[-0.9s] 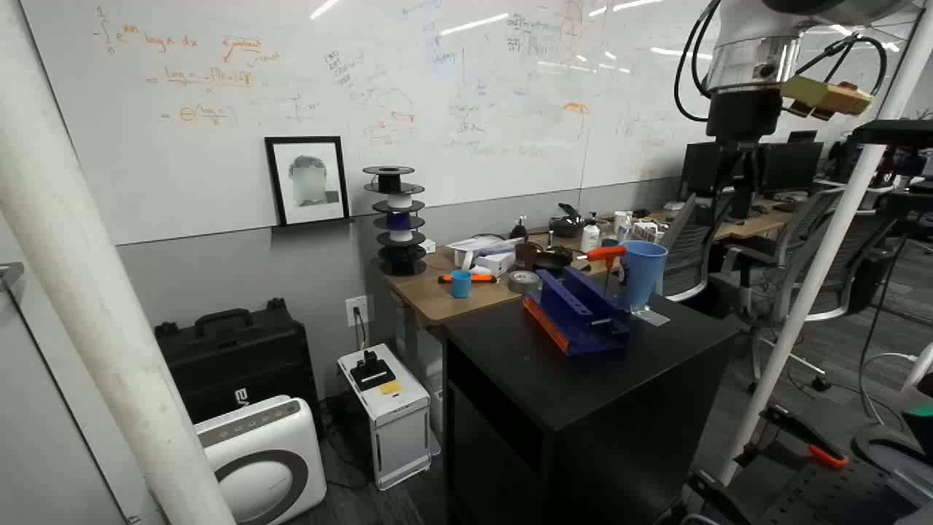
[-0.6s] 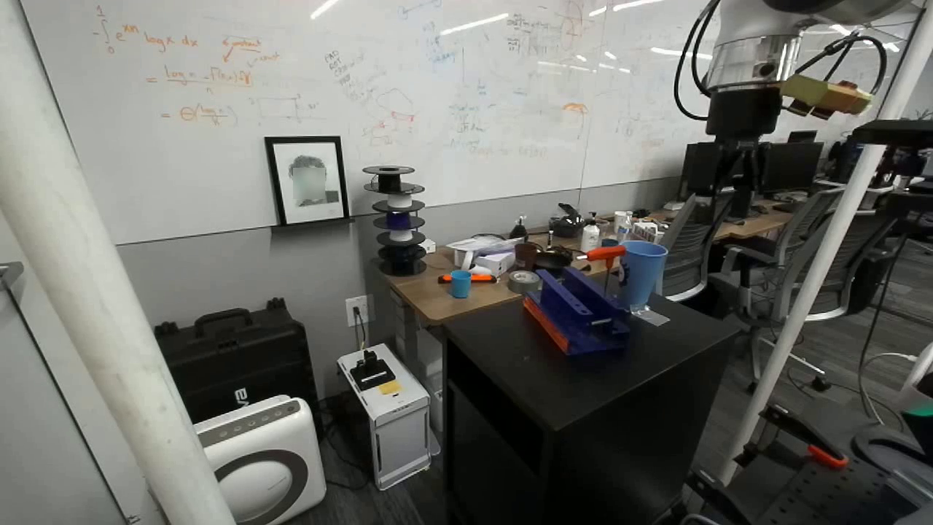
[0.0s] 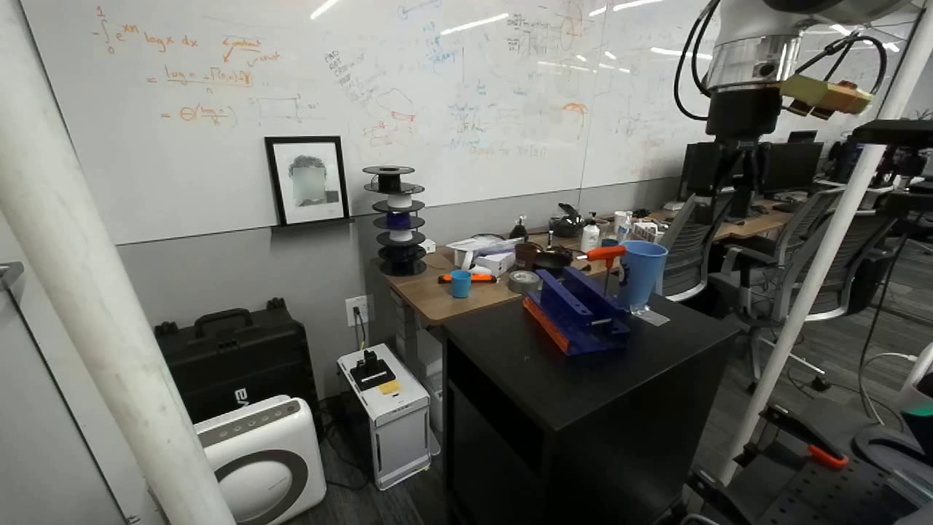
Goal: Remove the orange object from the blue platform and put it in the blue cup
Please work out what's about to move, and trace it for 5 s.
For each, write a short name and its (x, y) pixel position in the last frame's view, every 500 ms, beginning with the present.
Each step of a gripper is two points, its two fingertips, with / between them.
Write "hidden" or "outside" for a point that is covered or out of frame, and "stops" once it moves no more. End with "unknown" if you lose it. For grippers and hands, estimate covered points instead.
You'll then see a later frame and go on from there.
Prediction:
orange T-handle hex key: (606, 268) (606, 268) (606, 268) (606, 268) (606, 268) (606, 268) (606, 267) (605, 267) (601, 253) (596, 238) (596, 225)
blue tool holder platform: (576, 312) (576, 312) (576, 312) (576, 312) (576, 312) (576, 312) (576, 312) (576, 312) (567, 312) (557, 311) (550, 311)
gripper: (736, 218)/(703, 225) (732, 221)/(710, 230) (699, 205)/(693, 218) (638, 208)/(631, 224) (632, 229)/(634, 241) (625, 223)/(633, 241) (608, 237)/(617, 255) (611, 253)/(616, 260) (613, 251)/(615, 255) (608, 235)/(610, 239) (608, 212)/(610, 216)

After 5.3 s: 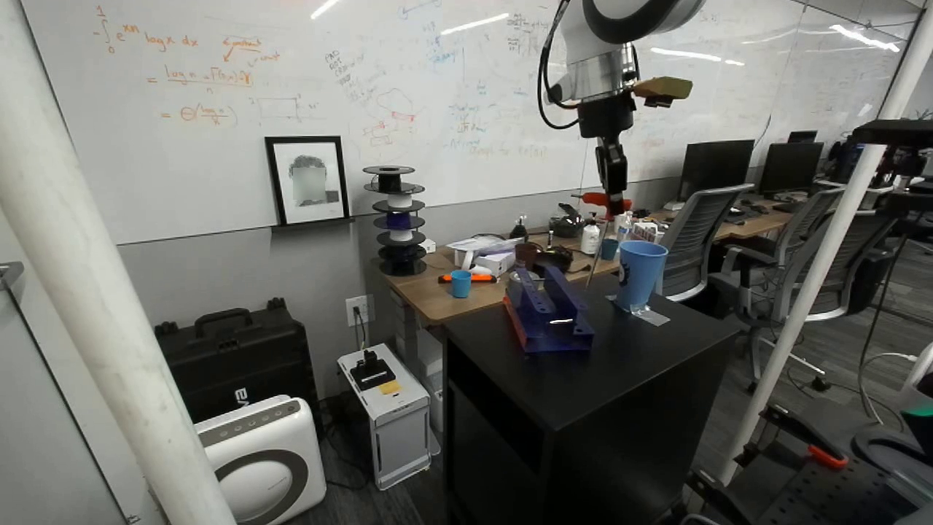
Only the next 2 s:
orange T-handle hex key: (601, 220) (617, 170) (629, 195) (641, 226) (650, 249)
gripper: (614, 211)/(617, 214) (632, 163)/(632, 166) (688, 149)/(684, 152) (679, 188)/(675, 189) (684, 197)/(672, 200)

